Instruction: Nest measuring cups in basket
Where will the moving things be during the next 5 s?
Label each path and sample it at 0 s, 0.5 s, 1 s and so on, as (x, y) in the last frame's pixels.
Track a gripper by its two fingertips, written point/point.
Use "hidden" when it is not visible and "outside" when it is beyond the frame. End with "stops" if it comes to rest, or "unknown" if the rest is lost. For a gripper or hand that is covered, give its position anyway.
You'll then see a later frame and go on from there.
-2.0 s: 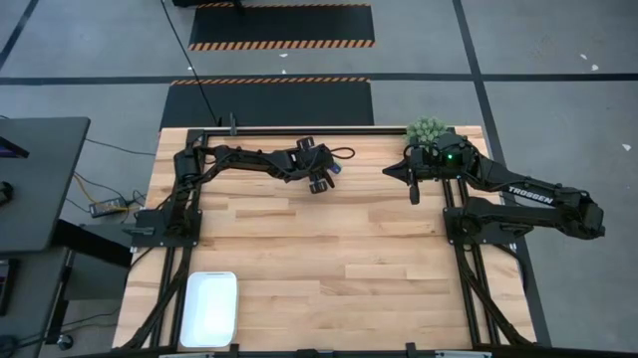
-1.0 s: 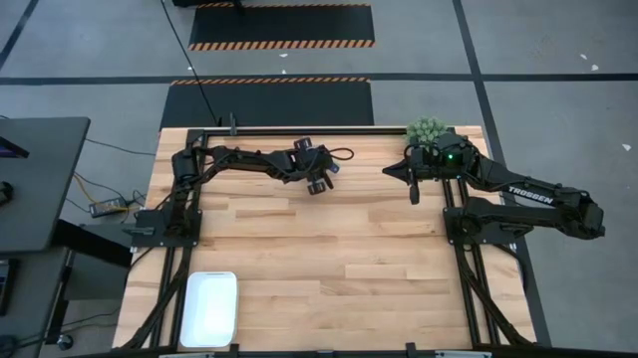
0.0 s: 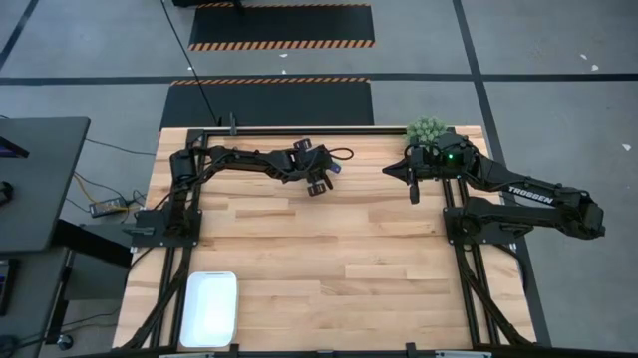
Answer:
nested colorful measuring cups: (321, 165) (321, 165) (321, 165) (322, 165) (319, 164) (316, 163) (313, 163) (311, 168) (308, 169) (303, 177) (297, 191)
robot's left gripper: (318, 162)/(321, 170) (318, 162)/(321, 170) (318, 162)/(321, 170) (318, 164)/(319, 169) (316, 163)/(317, 169) (312, 161)/(313, 167) (308, 164)/(310, 169) (307, 170)/(309, 175) (303, 172)/(306, 177) (299, 181)/(302, 186) (290, 189)/(294, 194)
robot's right gripper: (382, 171)/(382, 170) (382, 171)/(382, 170) (382, 171)/(382, 170) (382, 171)/(382, 170) (382, 171)/(382, 170) (382, 170)/(382, 168) (381, 168)/(382, 167) (380, 165)/(380, 164) (381, 179)/(381, 178) (383, 195)/(382, 194) (385, 210)/(384, 209)

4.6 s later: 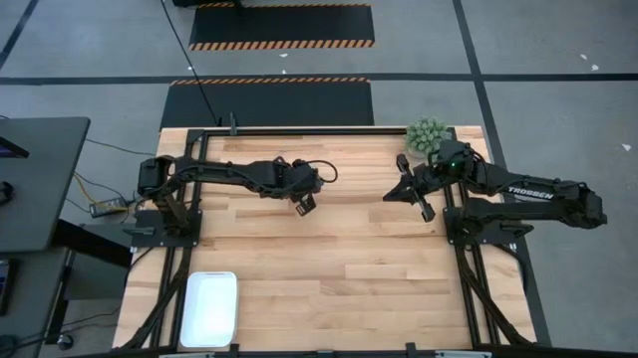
nested colorful measuring cups: (302, 179) (296, 194) (289, 210) (283, 225) (270, 235) (260, 250) (249, 261) (234, 273) (221, 288) (217, 297) (217, 296)
robot's left gripper: (298, 182)/(302, 187) (290, 193)/(294, 198) (283, 211)/(287, 216) (277, 231)/(281, 236) (265, 238)/(269, 243) (254, 254)/(260, 258) (246, 264)/(251, 268) (227, 278)/(233, 281) (210, 295)/(216, 298) (211, 305)/(218, 307) (212, 304)/(218, 306)
robot's right gripper: (383, 199)/(383, 198) (386, 212)/(385, 211) (388, 219)/(387, 218) (391, 223)/(390, 222) stops

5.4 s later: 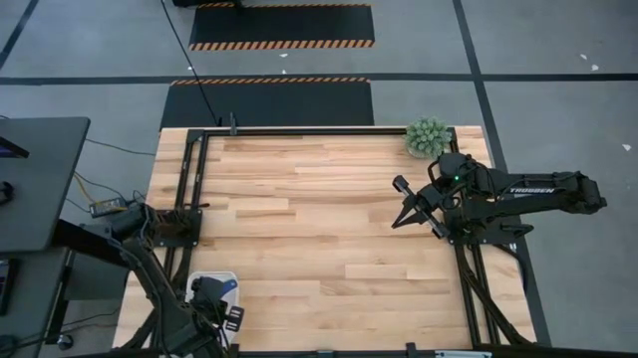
robot's left gripper: (211, 301)/(217, 303) (211, 304)/(218, 306) (211, 305)/(218, 306) (213, 304)/(220, 305) (214, 304)/(221, 305) (216, 305)/(226, 306) (216, 303)/(229, 306) (215, 307)/(228, 310) (235, 291)/(247, 299) (246, 259)/(254, 273) (228, 216)/(235, 227)
robot's right gripper: (393, 228)/(392, 226) (393, 227)/(392, 226) (394, 226)/(393, 225) (394, 226)/(393, 225) (394, 225)/(393, 224) (394, 225)/(393, 224) (394, 225)/(393, 224) (394, 225)/(393, 224) (393, 219)/(392, 218) (403, 205)/(402, 204) (411, 200)/(410, 199)

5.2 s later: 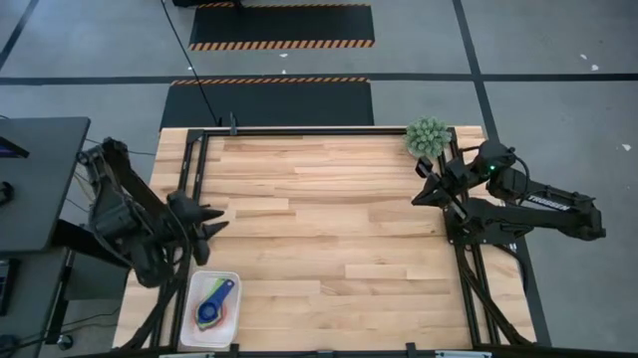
robot's left gripper: (225, 213)/(229, 223) (215, 191)/(218, 198) (206, 168)/(209, 176) (208, 176)/(210, 183) (209, 212)/(207, 221) (191, 210)/(186, 217) (191, 218)/(184, 225) (194, 254)/(187, 260) (209, 260)/(203, 267) (226, 245)/(222, 253) (238, 230)/(235, 238)
robot's right gripper: (412, 202)/(412, 201) (415, 198)/(414, 197) (426, 192)/(426, 191) (421, 193)/(420, 191) (421, 190)/(420, 188) (422, 190)/(421, 188) (422, 190)/(421, 189) (421, 193)/(421, 192) (421, 193)/(421, 192) (421, 193)/(421, 192) (418, 200)/(417, 199)

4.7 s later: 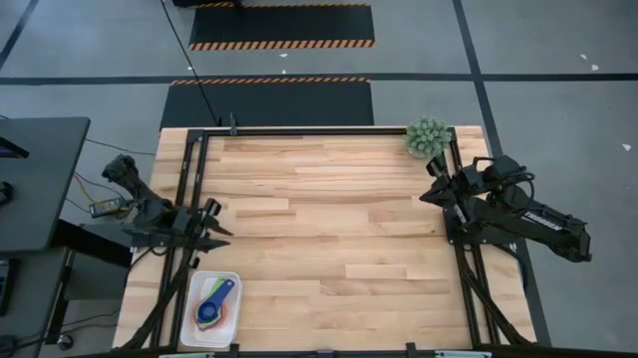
robot's left gripper: (233, 237)/(230, 245) (239, 228)/(237, 236) (243, 231)/(240, 238) stops
robot's right gripper: (421, 196)/(420, 194) (415, 201)/(415, 200) (406, 208)/(405, 207) stops

